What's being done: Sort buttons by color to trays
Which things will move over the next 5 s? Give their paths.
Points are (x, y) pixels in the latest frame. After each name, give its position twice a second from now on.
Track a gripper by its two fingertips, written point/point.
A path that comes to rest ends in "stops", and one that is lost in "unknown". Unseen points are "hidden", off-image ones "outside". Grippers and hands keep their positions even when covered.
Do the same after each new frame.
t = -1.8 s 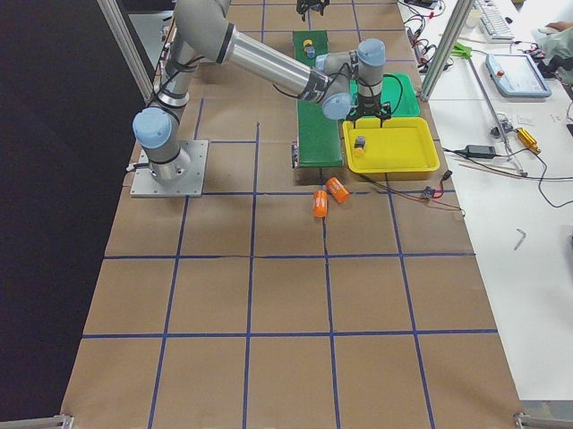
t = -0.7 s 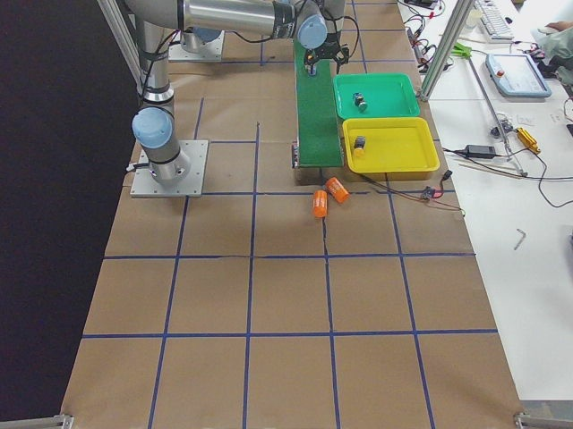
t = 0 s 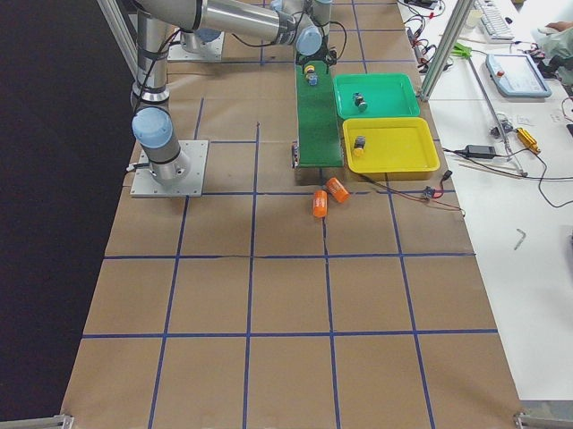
yellow-capped push button: (311, 75) (312, 83) (317, 91) (326, 98) (335, 105) (367, 120) (376, 136) (381, 147) stops
green-capped black push button: hidden hidden hidden hidden hidden hidden hidden (315, 64) (315, 73) (316, 82) (316, 89)
robot's left gripper: (317, 8)/(313, 10) (320, 9)/(315, 11) (327, 26)/(320, 27) (319, 42)/(312, 41) (318, 44)/(306, 44) (319, 35)/(303, 37) (306, 16)/(290, 23) outside/(292, 9) outside stops
robot's right gripper: (303, 73)/(325, 74) (301, 78)/(322, 78) (302, 95)/(321, 94) (311, 105)/(321, 104) (331, 113)/(342, 111) (370, 125)/(380, 123) (379, 144)/(390, 142) (369, 125)/(393, 121) (335, 91)/(359, 91) (318, 79)/(341, 78) (311, 87)/(332, 84)

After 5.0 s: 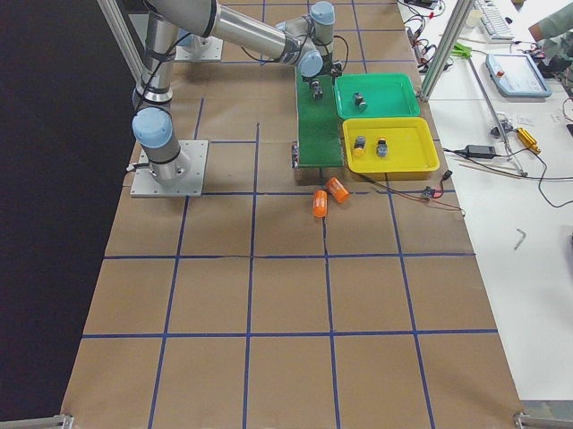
green-capped black push button: (316, 89) (321, 97) (327, 105) (351, 101) (376, 96) (384, 95) (382, 98) stops
robot's right gripper: (311, 87)/(332, 85) (314, 100)/(333, 98) (323, 111)/(330, 109) (342, 110)/(351, 108) (376, 101)/(384, 98) (376, 97)/(384, 95) (367, 93)/(385, 89) (353, 82)/(377, 82) (328, 68)/(349, 82) (307, 52)/(315, 72) (294, 54)/(297, 72)

